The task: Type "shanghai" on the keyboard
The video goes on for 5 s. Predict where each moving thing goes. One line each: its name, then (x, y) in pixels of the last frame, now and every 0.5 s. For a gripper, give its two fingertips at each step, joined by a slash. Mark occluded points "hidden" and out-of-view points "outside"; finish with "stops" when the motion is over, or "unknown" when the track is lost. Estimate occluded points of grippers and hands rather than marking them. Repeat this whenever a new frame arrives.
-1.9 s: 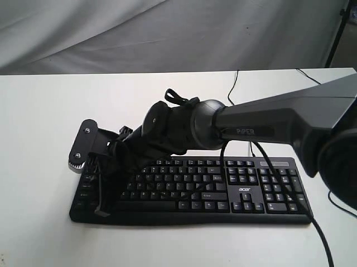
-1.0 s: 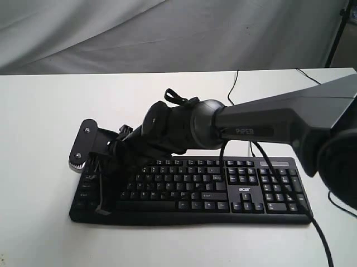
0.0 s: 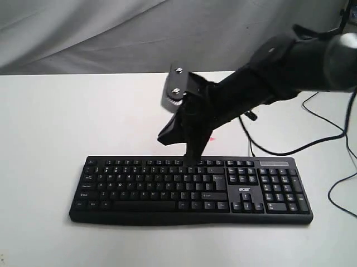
robot's right gripper: (160, 142)/(160, 142) (161, 153)/(161, 153) (162, 157)/(162, 157) (161, 158)/(161, 158) (165, 172)/(165, 172) (165, 177)/(165, 177) (165, 179)/(165, 179) (164, 170)/(164, 170) (159, 145)/(159, 145) (154, 30)/(154, 30) outside

